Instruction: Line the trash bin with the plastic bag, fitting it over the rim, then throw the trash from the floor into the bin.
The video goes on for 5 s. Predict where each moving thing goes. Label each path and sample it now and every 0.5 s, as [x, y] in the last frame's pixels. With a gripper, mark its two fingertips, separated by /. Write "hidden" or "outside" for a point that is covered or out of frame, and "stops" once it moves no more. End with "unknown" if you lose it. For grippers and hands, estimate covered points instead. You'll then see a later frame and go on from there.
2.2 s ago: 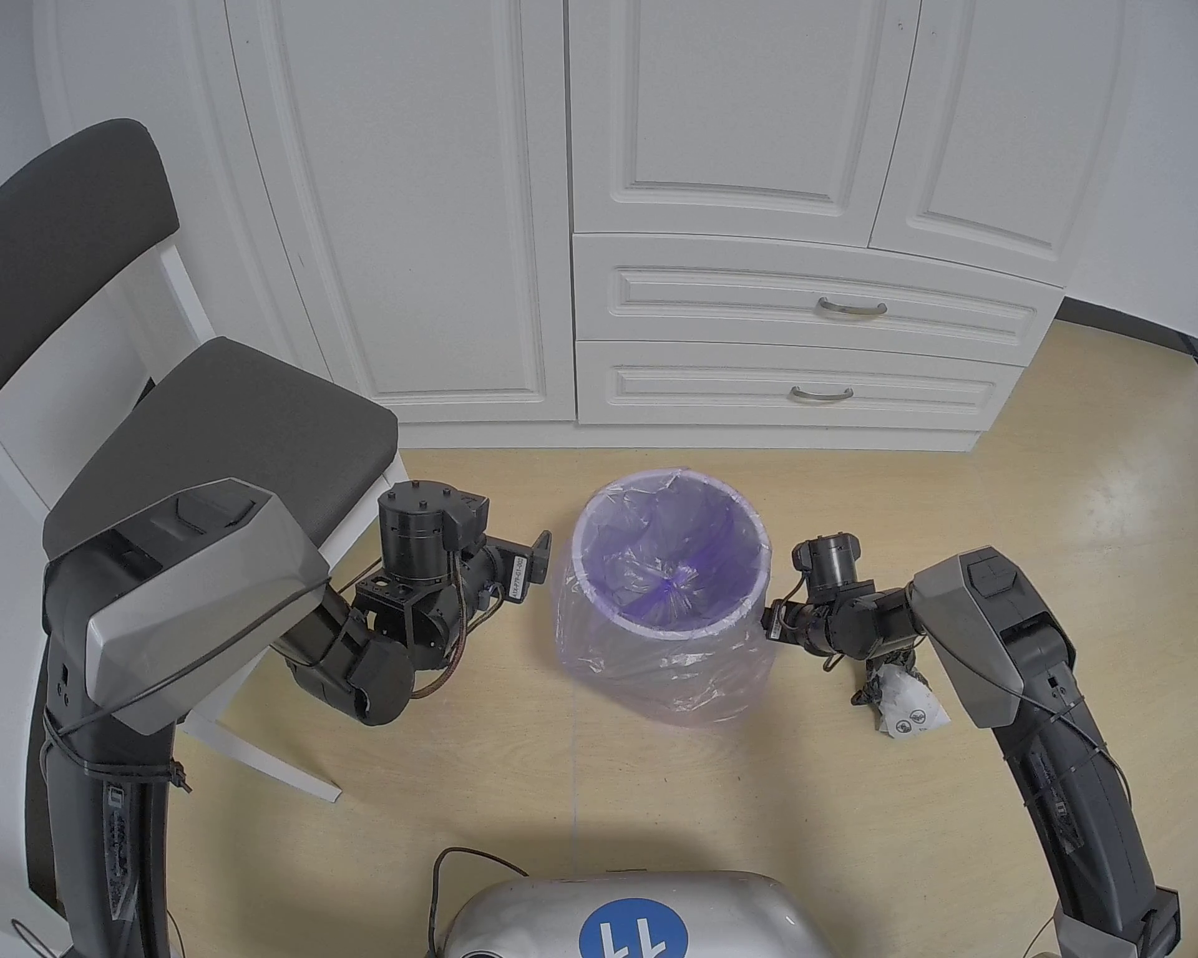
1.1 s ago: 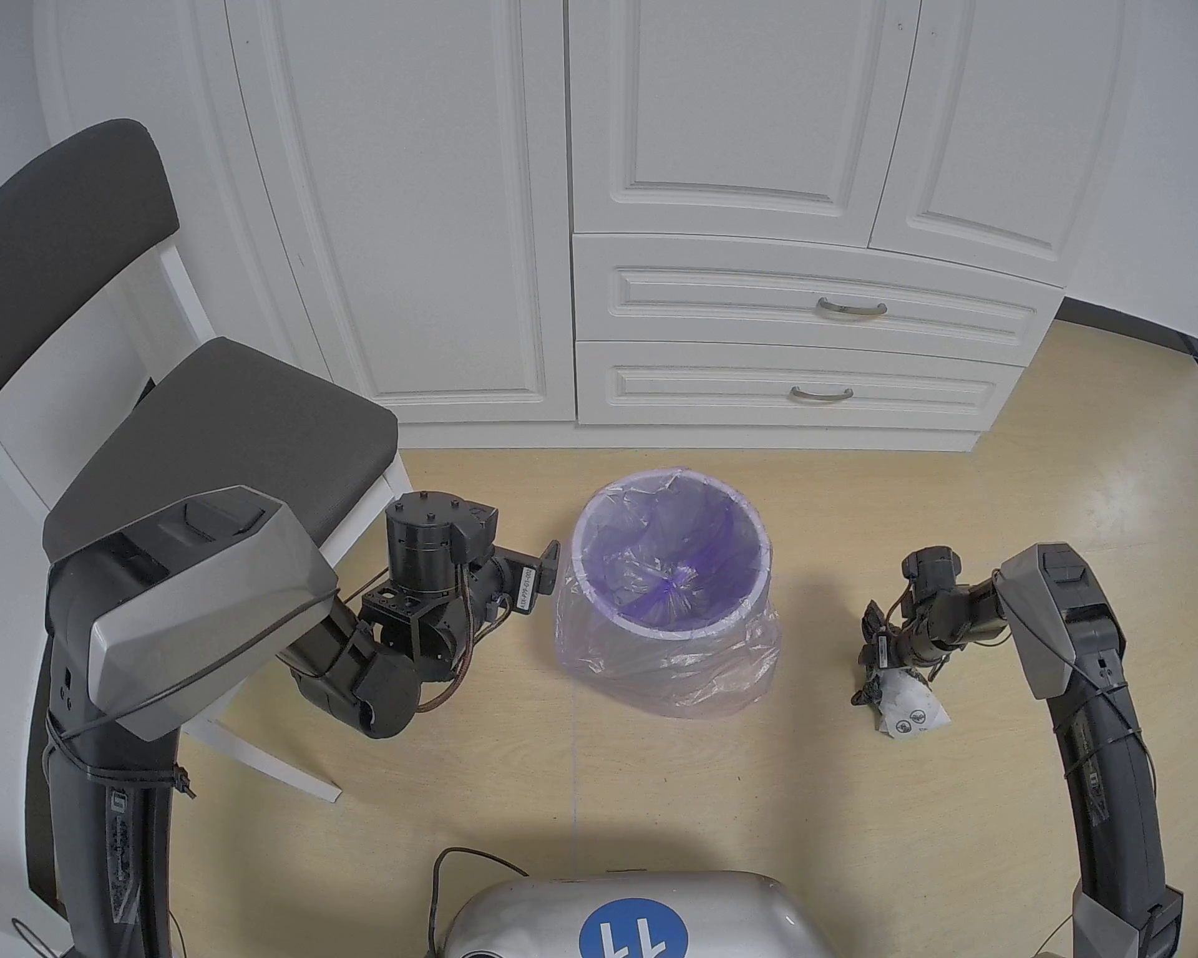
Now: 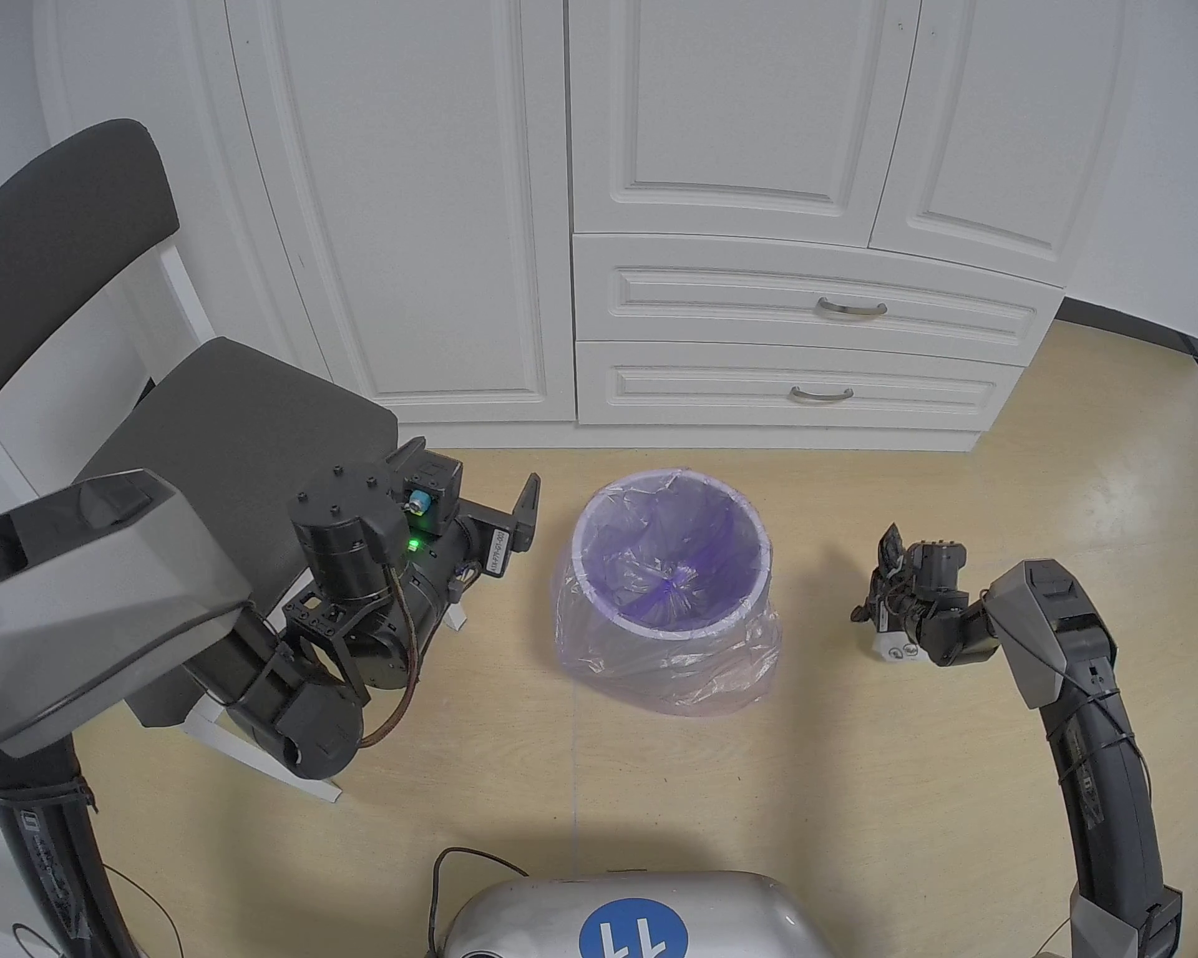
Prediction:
crumpled black and white trash: [895, 601] [928, 504] [913, 396] [817, 325] [718, 300] [686, 420] [685, 505] [675, 508] [676, 517] [680, 529] [681, 543]
robot's left gripper: [423, 446]/[530, 481] [355, 391]/[476, 412] [193, 348]/[318, 337] [133, 335]/[254, 315] [81, 311]/[204, 297] [20, 294]/[135, 268] [13, 292]/[126, 263] [10, 291]/[123, 262] [12, 293]/[125, 264] [14, 294]/[128, 267] [19, 298]/[133, 274]
robot's right gripper: [903, 601]/[906, 601] [940, 512]/[943, 511] [940, 407]/[945, 406] [839, 268]/[844, 268] [735, 308]/[740, 308] [693, 438]/[698, 439] [709, 486]/[713, 489] [702, 471]/[706, 474] [691, 483]/[694, 486] [696, 507]/[699, 510] [693, 526]/[696, 527]

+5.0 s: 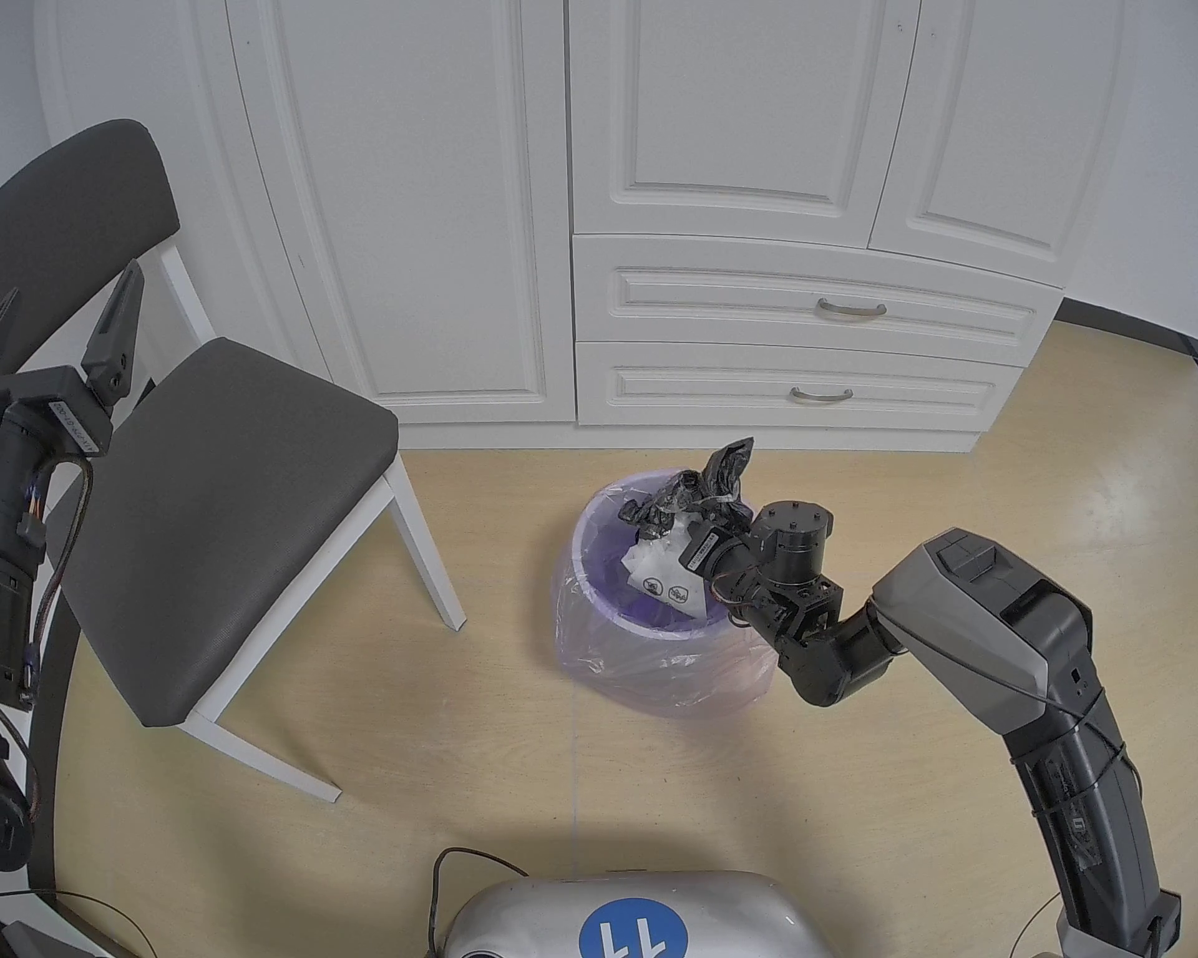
crumpled black and white trash: [681, 543] [678, 552] [665, 565] stops
robot's left gripper: [19, 298]/[133, 274] [21, 300]/[136, 277] [22, 301]/[136, 277] [22, 301]/[137, 277] [26, 305]/[141, 283] [42, 327]/[160, 316] [118, 379]/[238, 384] [155, 405]/[262, 387] [201, 449]/[299, 420] [205, 595]/[302, 586] [207, 608]/[310, 619]
robot's right gripper: [693, 526]/[696, 527] [689, 539]/[697, 543] [663, 529]/[721, 557] [666, 511]/[728, 537] [703, 551]/[774, 545] [819, 557]/[888, 511] [886, 444]/[963, 400] [906, 404]/[982, 424] [914, 369]/[990, 399] [903, 412]/[981, 435] [884, 563]/[962, 546]

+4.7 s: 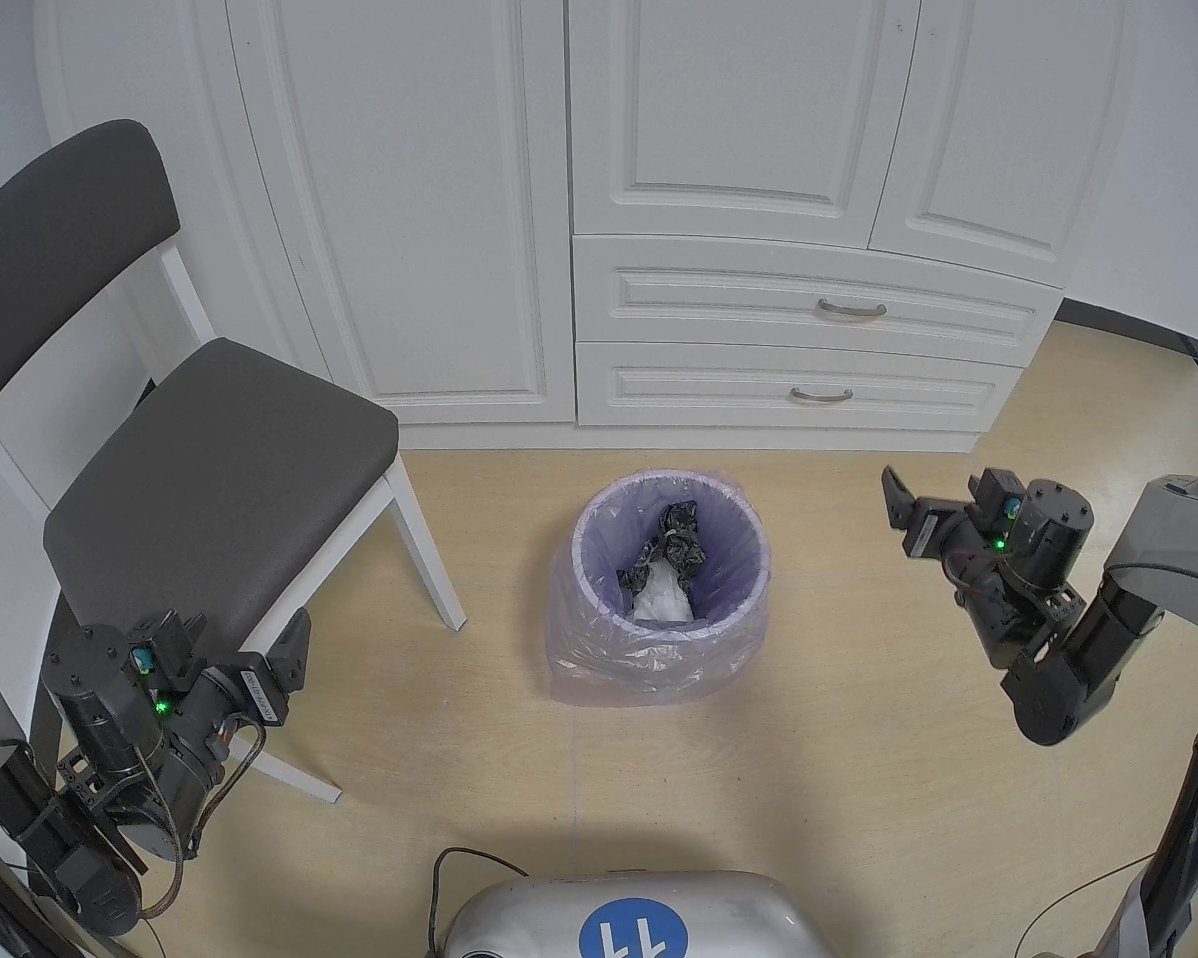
robot's left gripper: [205, 622]/[302, 618] [209, 562]/[315, 581] [187, 506]/[288, 522] [40, 384]/[133, 370] outside outside outside stops
robot's right gripper: [890, 471]/[970, 481] [903, 556]/[977, 534] [964, 532]/[1033, 523] [1129, 411]/[1185, 424] outside outside outside stops

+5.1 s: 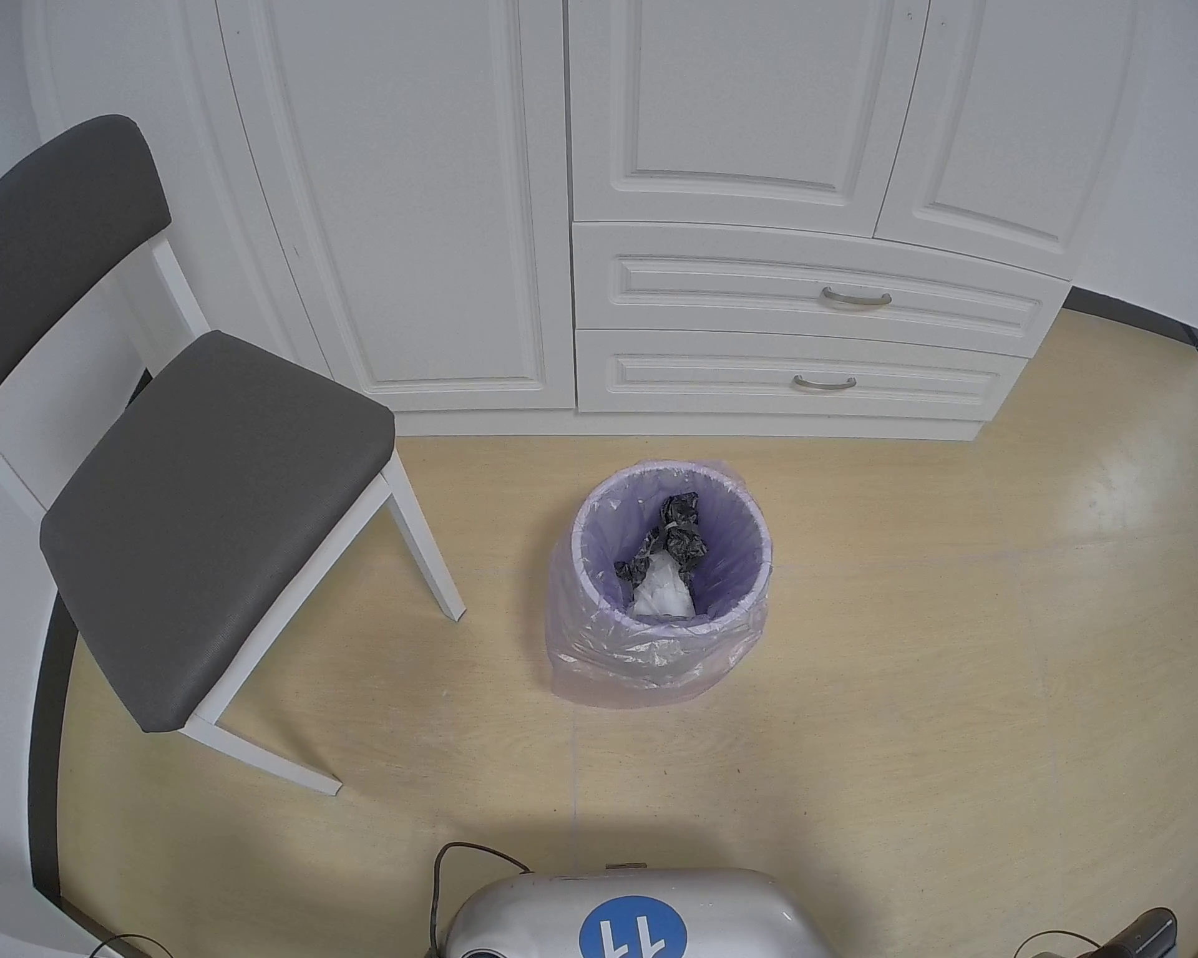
robot's left gripper: outside outside outside outside outside/[58, 785] [3, 792]/[72, 799] [31, 797]/[107, 823] [52, 807]/[137, 848] stops
robot's right gripper: outside outside [1112, 824]/[1186, 752] [1137, 792]/outside [1117, 814]/[1183, 760] [1154, 776]/outside [1152, 778]/outside [1121, 809]/[1187, 759] [1114, 816]/[1181, 771] stops

